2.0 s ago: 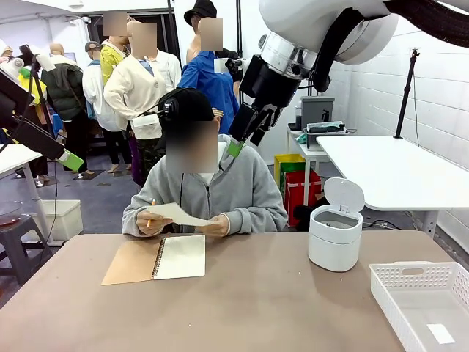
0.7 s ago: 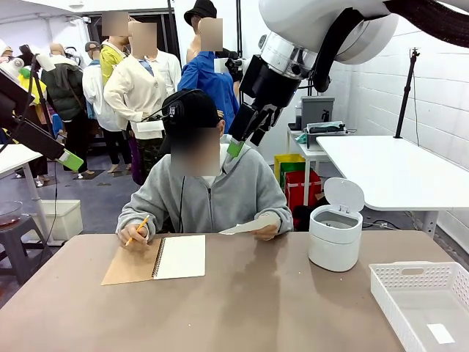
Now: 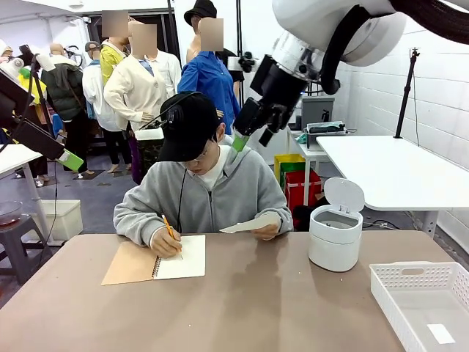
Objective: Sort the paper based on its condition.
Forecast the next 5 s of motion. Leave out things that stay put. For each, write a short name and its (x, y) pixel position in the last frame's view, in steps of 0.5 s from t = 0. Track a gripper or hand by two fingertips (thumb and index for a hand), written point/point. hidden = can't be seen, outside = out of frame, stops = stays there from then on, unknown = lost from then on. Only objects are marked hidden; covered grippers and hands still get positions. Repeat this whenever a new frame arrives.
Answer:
white sketched paper sheet: (251, 224) (250, 225) (249, 225) (250, 225) (251, 224) (253, 224) (254, 224) (255, 223) (256, 223) (253, 214) (270, 211)
hand on the left: (179, 239)/(181, 248) (180, 240)/(181, 249) (180, 241)/(181, 250) (181, 241)/(183, 250) (182, 240)/(183, 249) (182, 240)/(184, 249) (181, 239)/(182, 249) (178, 240)/(177, 250) (174, 242)/(171, 251) (177, 241)/(176, 250) (177, 240)/(177, 249)
robot's right gripper: (261, 146)/(236, 150) (287, 165)/(257, 154) (296, 183)/(266, 168) (296, 192)/(266, 174) (293, 211)/(266, 189) (278, 234)/(254, 207) (271, 239)/(252, 210) (269, 235)/(257, 218) (262, 228)/(261, 227) (262, 224)/(262, 224) (259, 196)/(258, 196)

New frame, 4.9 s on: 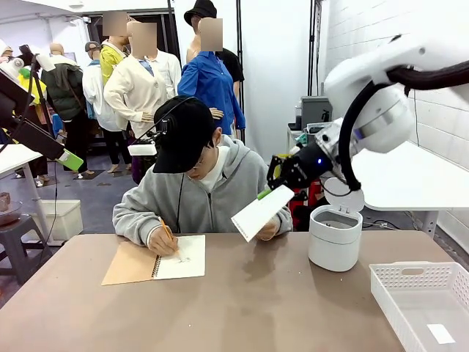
white sketched paper sheet: (262, 212) (302, 207) (342, 202) (405, 238) (439, 262) (439, 270) (440, 288) (430, 302) (429, 305) (431, 308) (440, 319)
orange pencil: (170, 239) (170, 237) (171, 235) (170, 235) (168, 235) (172, 233) (176, 233) (180, 233) (176, 233) stops
hand on the left: (177, 241)/(177, 249) (177, 239)/(177, 248) (177, 238)/(177, 247) (176, 238)/(175, 246) (174, 238)/(172, 246) (179, 236)/(178, 245) (182, 235)/(183, 244) (185, 235)/(187, 243) (182, 235)/(183, 244) stops
hand on the right: (262, 224)/(254, 229) (229, 232)/(224, 239) (196, 241)/(194, 249) stops
robot's right gripper: (258, 202)/(258, 202) (275, 179)/(275, 179) (337, 192)/(336, 192) (403, 226)/(403, 226) (439, 259)/(438, 258) (435, 258)/(435, 258) (437, 281)/(437, 281) (437, 299)/(436, 299) (439, 311)/(438, 311) (456, 314)/(443, 310) outside/(456, 304)

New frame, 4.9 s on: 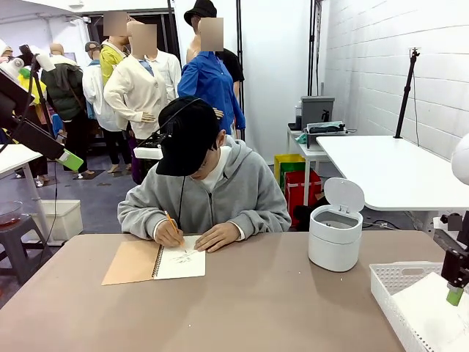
white sketched paper sheet: (442, 315) (434, 329) stops
orange pencil: (176, 232) (173, 233) (169, 234) (162, 236) (162, 236) (159, 239) (151, 245) (143, 251) stops
hand on the left: (182, 234)/(182, 242) (179, 234)/(179, 243) (175, 236)/(174, 245) (168, 238)/(165, 247) (168, 239)/(165, 247) (165, 242)/(163, 251) (158, 248)/(157, 258) (150, 253)/(151, 265) (149, 255)/(151, 267) stops
hand on the right: (196, 241)/(194, 249) (196, 241)/(194, 249) (196, 241)/(194, 249) (196, 241)/(194, 249) (196, 241)/(194, 249) (190, 246)/(188, 256) (178, 255)/(178, 269) (166, 264)/(168, 282) (169, 259)/(171, 276) (176, 251)/(177, 265) (183, 244)/(183, 254)
robot's right gripper: outside/(457, 307) outside/(462, 289) outside/(462, 275) outside/(460, 275) (413, 242)/(384, 253) (329, 190)/(311, 204) (279, 146)/(262, 155) (264, 135)/(246, 142) stops

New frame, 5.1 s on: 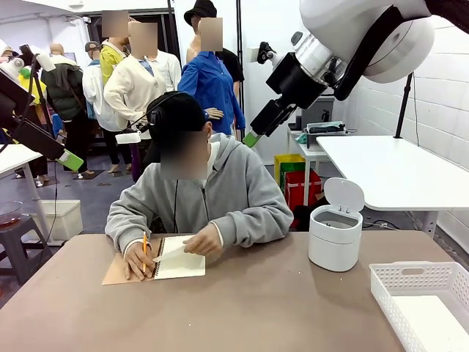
white sketched paper sheet: (180, 249) (179, 234) (198, 232) (190, 224) (189, 221) (214, 224) (234, 226) (243, 230) stops
orange pencil: (144, 254) (144, 254) (144, 254) (151, 233) (154, 221) (145, 225) (142, 230) (162, 234) (169, 236) (171, 238) (171, 244)
hand on the left: (151, 257)/(154, 268) (151, 257)/(154, 268) (151, 257)/(154, 268) (158, 234)/(165, 242) (162, 219)/(170, 227) (154, 224)/(160, 232) (149, 232)/(152, 240) (167, 234)/(168, 243) (174, 236)/(174, 245) (177, 239)/(177, 248) (177, 244)/(178, 254)
hand on the right: (184, 242)/(185, 252) (200, 231)/(192, 244) (212, 221)/(205, 231) (209, 217)/(205, 229) (211, 218)/(205, 230) (229, 223)/(221, 231) (244, 226)/(239, 231) (252, 230)/(249, 236) stops
robot's right gripper: (264, 136)/(246, 144) (264, 136)/(246, 144) (264, 136)/(246, 144) (264, 136)/(246, 144) (264, 136)/(246, 144) (264, 136)/(246, 144) (264, 136)/(246, 144) (265, 137)/(247, 145) (296, 190)/(272, 187) (297, 221)/(266, 205) (296, 223)/(265, 207)

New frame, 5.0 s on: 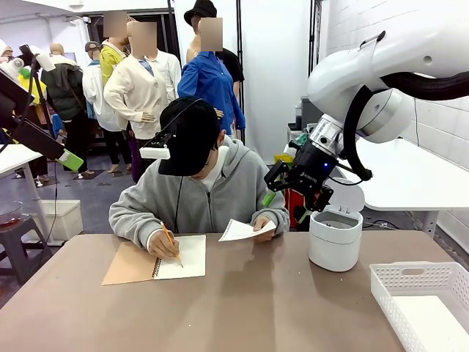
white sketched paper sheet: (245, 230) (247, 230) (247, 230) (248, 230) (248, 230) (249, 229) (253, 224) (267, 205) (282, 186) (328, 162) (391, 185)
robot's right gripper: (296, 223)/(265, 207) (293, 229)/(264, 211) (292, 241)/(264, 221) (281, 249)/(257, 224) (266, 251)/(247, 227) (259, 241)/(252, 231) (257, 233)/(256, 233) (252, 217)/(252, 217) (267, 182)/(267, 182) (317, 148)/(317, 148) (379, 170)/(379, 170)

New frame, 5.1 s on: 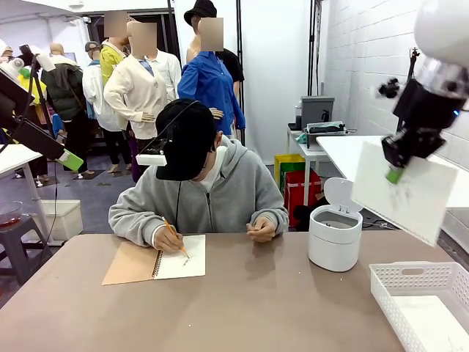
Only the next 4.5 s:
white sketched paper sheet: (404, 192) (423, 215) (434, 238) (433, 264) (432, 290) (420, 289) (418, 293) (425, 304) (429, 315) (429, 326)
orange pencil: (175, 238) (175, 237) (174, 237) (173, 237) (171, 238) (171, 237) (171, 236) (166, 242) (164, 245) (166, 246)
hand on the left: (182, 238)/(182, 246) (181, 237)/(182, 246) (180, 237)/(181, 246) (179, 237)/(180, 246) (177, 237)/(178, 246) (177, 236)/(177, 245) (177, 235)/(177, 244) (172, 241)/(172, 251) (170, 246)/(170, 255) (171, 248)/(171, 257)
hand on the right: (253, 227)/(247, 232) (253, 227)/(247, 233) (253, 227)/(247, 233) (253, 228)/(247, 233) (253, 228)/(248, 233) (253, 228)/(247, 233) (252, 228)/(246, 234) (227, 231)/(222, 238) (210, 238)/(206, 247) (204, 253)/(202, 265)
robot's right gripper: (392, 180)/(391, 180) (425, 216)/(424, 216) (422, 216)/(422, 216) (429, 266)/(429, 266) (426, 283)/(426, 283) (413, 280)/(413, 280) (413, 285)/(412, 285) (423, 284)/(409, 282) (455, 259)/(420, 257) (449, 217)/(410, 221)

